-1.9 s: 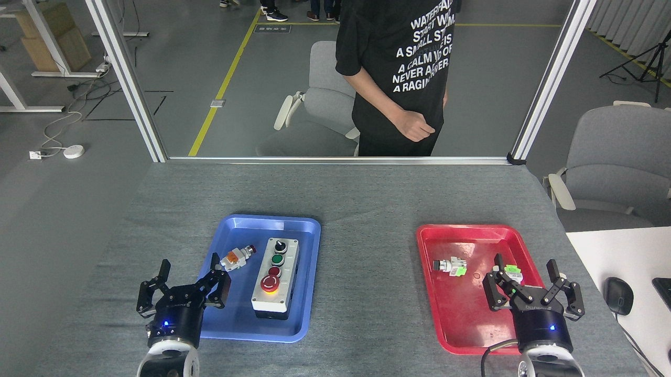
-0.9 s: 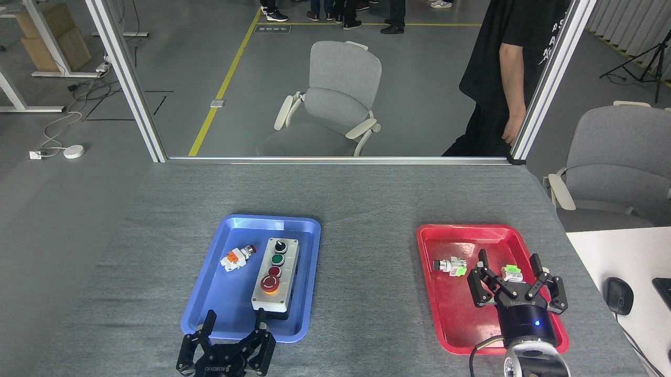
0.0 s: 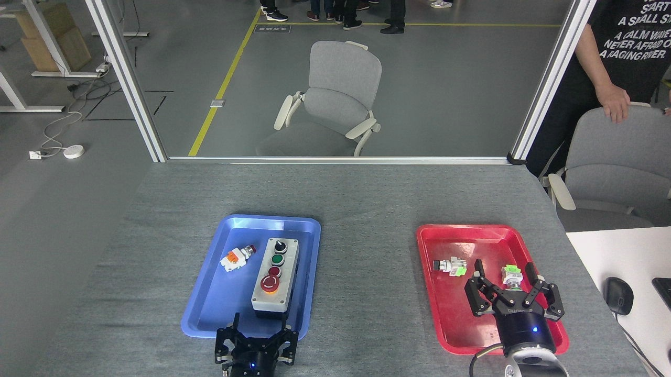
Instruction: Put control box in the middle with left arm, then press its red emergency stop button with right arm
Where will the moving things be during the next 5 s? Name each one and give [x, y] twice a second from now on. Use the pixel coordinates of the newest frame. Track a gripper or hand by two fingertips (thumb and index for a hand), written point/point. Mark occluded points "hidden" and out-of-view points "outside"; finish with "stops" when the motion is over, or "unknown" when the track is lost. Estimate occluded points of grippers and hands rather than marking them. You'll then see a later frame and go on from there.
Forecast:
gray control box with buttons: [275, 278] [275, 277] [274, 276] [273, 275] [273, 275] [272, 264] [285, 245] [337, 257] [368, 281] [378, 283] [380, 283]
human hand on the right: [665, 109]/[668, 115] [642, 102]/[645, 116] [635, 101]/[645, 115] [633, 101]/[645, 115] [634, 101]/[645, 115] [642, 103]/[645, 117] stops
robot's left gripper: [236, 316]/[278, 316] [237, 311]/[278, 311] [241, 305]/[281, 304] [243, 295]/[283, 292] [248, 284]/[285, 280] [271, 277]/[271, 277] [269, 245]/[269, 245] [334, 250]/[334, 250] [366, 277]/[366, 277] [379, 290]/[379, 290] [359, 283]/[384, 296]
robot's right gripper: [525, 265]/[479, 263] [527, 266]/[481, 263] [533, 263]/[486, 260] [546, 266]/[498, 262] [565, 274]/[517, 269] [568, 283]/[520, 279] [568, 280]/[521, 276] [563, 286]/[516, 281] [561, 288]/[515, 284] [557, 287]/[511, 283] [541, 285]/[499, 283]

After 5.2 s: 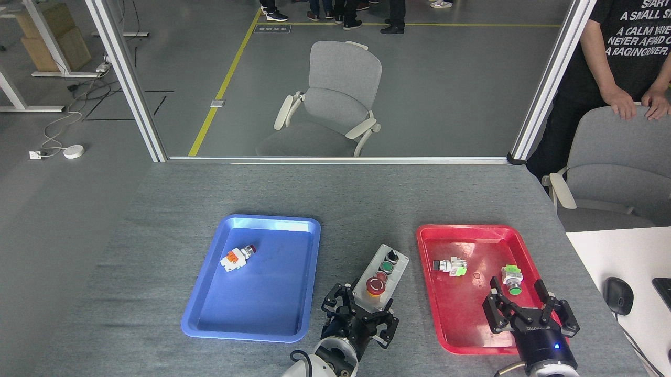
robot's left gripper: [354, 283]/[385, 299] [349, 280]/[385, 299] [300, 263]/[340, 279] [207, 240]/[248, 239] [175, 236]/[216, 230] stops
robot's right gripper: [536, 282]/[494, 280] [533, 277]/[495, 275] [481, 277]/[481, 277] [438, 272]/[438, 272] [382, 278]/[382, 278] [362, 282]/[362, 282] [362, 290]/[362, 290] [363, 292]/[363, 292] [401, 276]/[366, 282] [488, 257]/[445, 256] [526, 254]/[480, 251]

